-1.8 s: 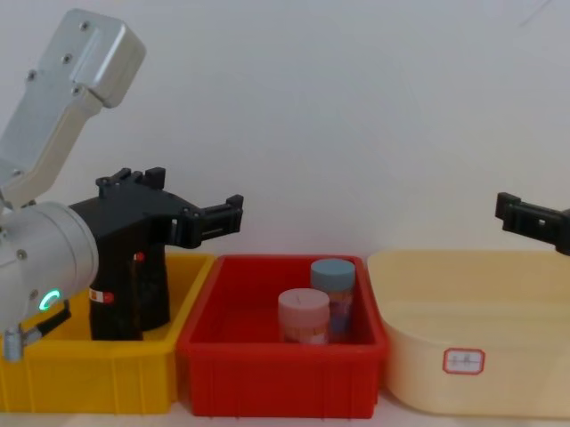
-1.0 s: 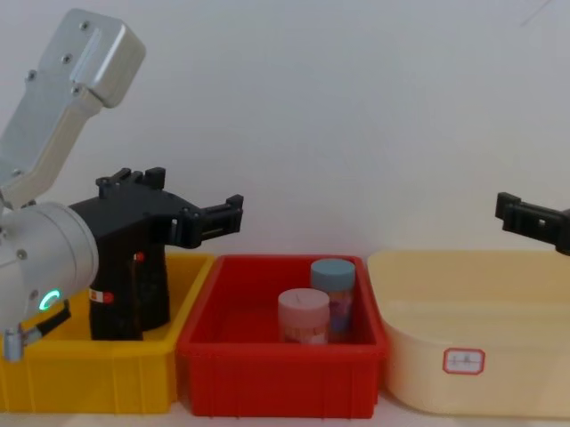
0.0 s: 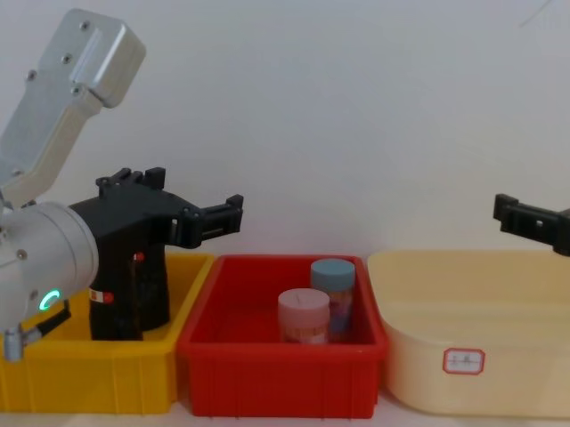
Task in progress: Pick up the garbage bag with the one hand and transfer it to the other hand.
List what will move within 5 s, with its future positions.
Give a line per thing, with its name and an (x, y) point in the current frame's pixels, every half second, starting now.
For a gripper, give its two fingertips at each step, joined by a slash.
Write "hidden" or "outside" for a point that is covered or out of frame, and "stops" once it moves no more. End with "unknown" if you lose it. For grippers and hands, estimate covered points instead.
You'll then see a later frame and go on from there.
pink-lidded toothpick jar: (304, 329) (304, 329) (304, 329) (304, 329) (304, 329) (304, 329) (304, 329) (304, 329) (304, 329) (308, 320) (331, 274)
right gripper: (500, 210)/(568, 199) (448, 227)/(523, 216) (377, 227)/(446, 217) (313, 229)/(374, 217) (296, 251)/(354, 232) (279, 273)/(334, 248) (267, 287)/(321, 266) (267, 299)/(316, 283) (271, 309)/(312, 297) (282, 298)/(313, 289) (305, 249)/(335, 241)

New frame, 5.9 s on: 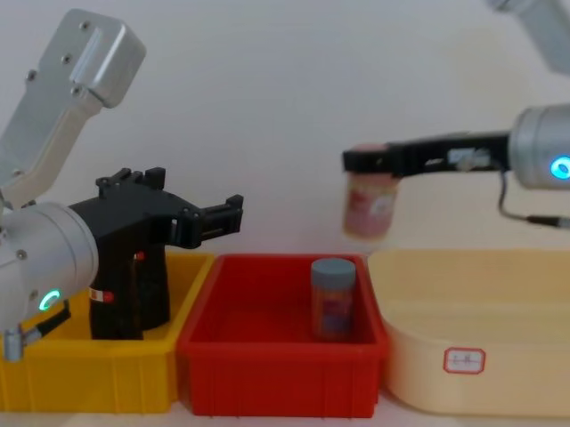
pink-lidded toothpick jar: (371, 191) (465, 158) (539, 199) (554, 260) (556, 321) stops
left gripper: (157, 179)/(236, 213) (157, 179)/(236, 213) (157, 179)/(236, 213) (157, 179)/(236, 213) (157, 179)/(236, 213) (151, 156)/(231, 189) (98, 87)/(177, 118) (64, 132)/(134, 162) (52, 201)/(108, 227) (53, 253)/(104, 273) (65, 277)/(118, 294)
right gripper: (348, 162)/(376, 156) (441, 126)/(472, 121) (514, 165)/(548, 160) (527, 206)/(566, 200) (525, 243)/(568, 236) (520, 245)/(568, 238) stops

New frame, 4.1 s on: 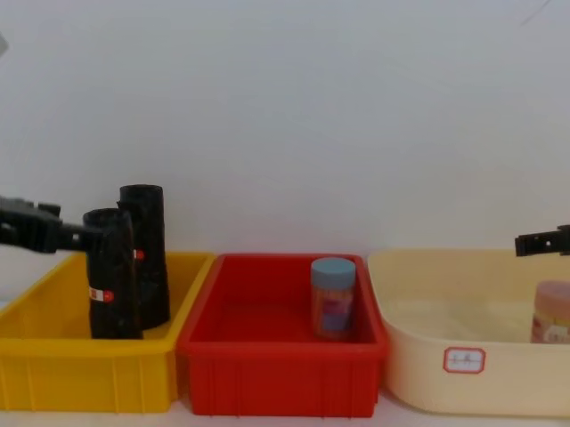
black garbage bag roll: (113, 291) (113, 291) (113, 291) (113, 291) (113, 291) (111, 291) (107, 291) (110, 283) (129, 233) (163, 167) (204, 139)
left gripper: (51, 215)/(103, 240) (54, 262)/(105, 282) (69, 279)/(122, 296) (97, 285)/(146, 300) (106, 296)/(144, 312) (108, 302)/(138, 318) (109, 305)/(132, 318) (115, 298)/(137, 308) (134, 250)/(159, 258) (169, 186)/(189, 193) (214, 157)/(232, 164)
right gripper: (520, 246)/(568, 238) (520, 246)/(568, 238) (520, 246)/(568, 238) (520, 246)/(568, 238) (520, 246)/(568, 238) (520, 246)/(568, 238) (520, 246)/(568, 238) (519, 244)/(568, 237) (518, 221)/(568, 216) (507, 169)/(563, 168) (482, 118)/(544, 119)

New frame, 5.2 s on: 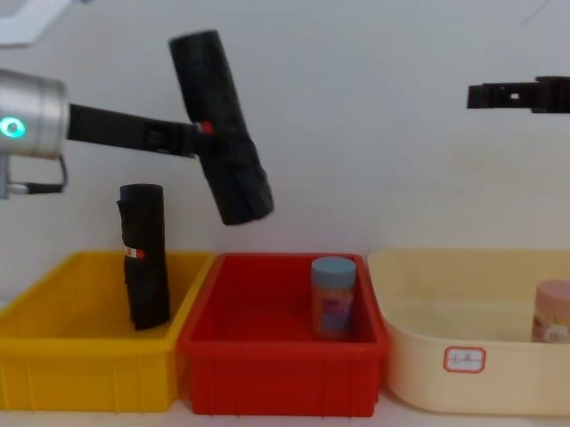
black garbage bag roll: (221, 128) (273, 143) (325, 158) (378, 173) (381, 171) stops
left gripper: (232, 146)/(249, 152) (283, 160)/(299, 168) (334, 174)/(348, 183) (385, 188)/(397, 198) (388, 187)/(400, 197) stops
right gripper: (472, 97)/(537, 100) (443, 89)/(507, 93) (414, 81)/(477, 85) (386, 73)/(447, 78) (371, 86)/(431, 89) (356, 100)/(414, 100) (341, 113)/(398, 111) (326, 125)/(382, 123) (325, 129)/(376, 125) (333, 129)/(362, 125) (332, 130)/(361, 126)

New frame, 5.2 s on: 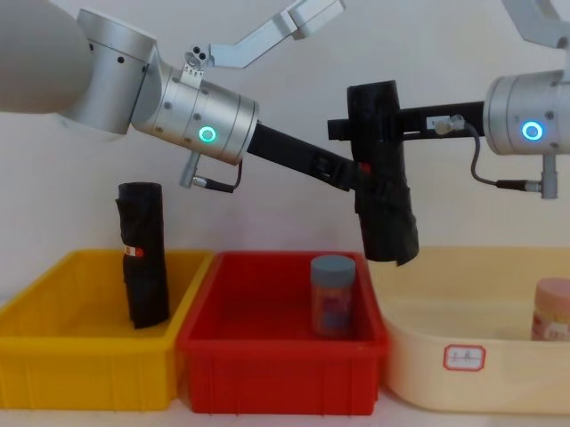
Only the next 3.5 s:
black garbage bag roll: (382, 172) (385, 170) (431, 160) (484, 183) (501, 229) (498, 275) stops
left gripper: (389, 187)/(405, 197) (378, 184)/(411, 200) stops
right gripper: (332, 130)/(361, 126) (336, 127)/(364, 124) (386, 116)/(415, 114) (445, 138)/(474, 137) (469, 166)/(507, 169) (472, 184)/(526, 193) (473, 186)/(528, 197) (474, 188)/(529, 199)

